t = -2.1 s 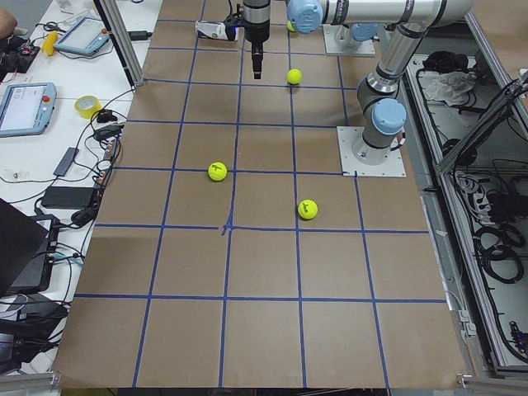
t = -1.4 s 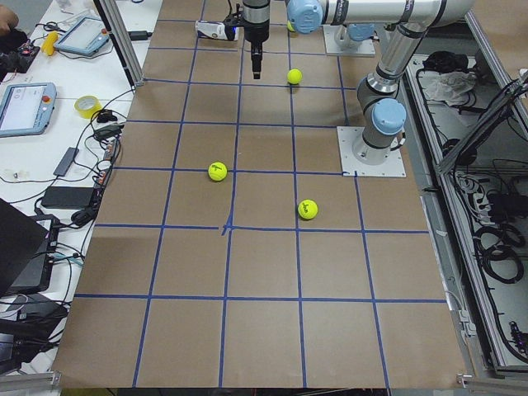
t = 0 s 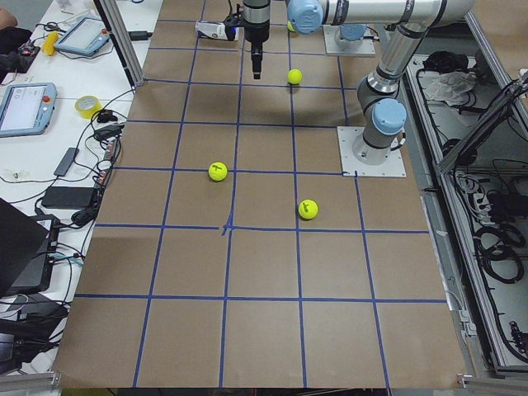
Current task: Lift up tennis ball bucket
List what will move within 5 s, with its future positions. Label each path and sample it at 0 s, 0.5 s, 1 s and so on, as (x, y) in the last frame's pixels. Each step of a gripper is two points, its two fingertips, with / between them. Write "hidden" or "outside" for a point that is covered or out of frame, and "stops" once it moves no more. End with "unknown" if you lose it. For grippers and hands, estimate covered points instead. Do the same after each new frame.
clear tennis ball can with white label: (216, 31) (216, 31) (216, 31) (216, 31) (216, 31) (217, 31) (218, 33) (220, 53) (223, 68) (226, 78) (226, 83)
left gripper: outside outside (199, 35)/(200, 23) (199, 36)/(200, 25) (198, 36)/(200, 25) (200, 39)/(200, 28) (203, 42)/(202, 32) (216, 66)/(206, 60) (227, 81)/(211, 78) (231, 80)/(213, 79) (226, 54)/(209, 52)
right gripper: (257, 78)/(257, 68) (256, 80)/(256, 70) (255, 81)/(255, 71) (255, 82)/(255, 73) (254, 83)/(254, 73) (254, 84)/(254, 74) (253, 84)/(253, 74) (252, 86)/(252, 76) (251, 89)/(251, 79) stops

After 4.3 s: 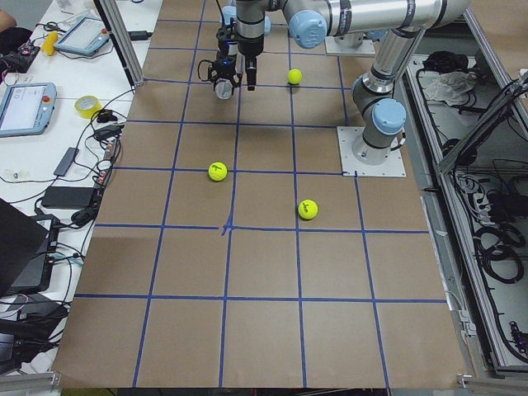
clear tennis ball can with white label: (225, 77) (226, 81) (227, 85) (227, 85) (227, 85) (227, 85) (227, 85) (227, 85) (219, 84) (209, 83) (199, 82)
left gripper: (233, 91)/(214, 89) (228, 64)/(210, 62) (223, 39)/(206, 37) outside outside outside outside outside outside outside outside
right gripper: (251, 90)/(251, 80) (253, 90)/(253, 80) (253, 91)/(253, 81) (237, 94)/(237, 84) (221, 98)/(222, 87) (215, 100)/(216, 90) (219, 102)/(220, 92) (222, 104)/(223, 95) (214, 96)/(215, 88) (203, 85)/(203, 79) (191, 73)/(191, 69)

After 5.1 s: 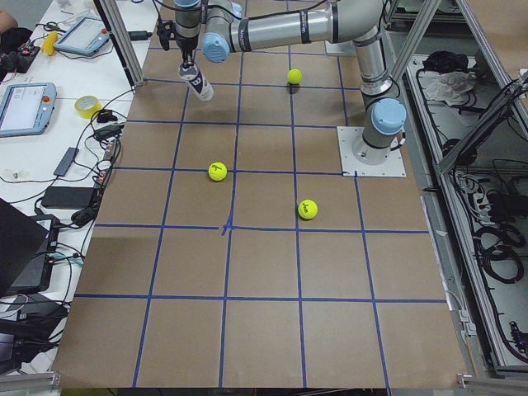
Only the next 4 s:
clear tennis ball can with white label: (196, 82) (200, 83) (204, 84) (207, 85) stops
right gripper: (188, 70)/(188, 67) (193, 69)/(193, 66) (198, 69)/(198, 66) (203, 67)/(203, 62) (208, 63)/(209, 56) (214, 59)/(214, 50) (222, 63)/(222, 54) (230, 67)/(230, 57) (236, 69)/(236, 59)

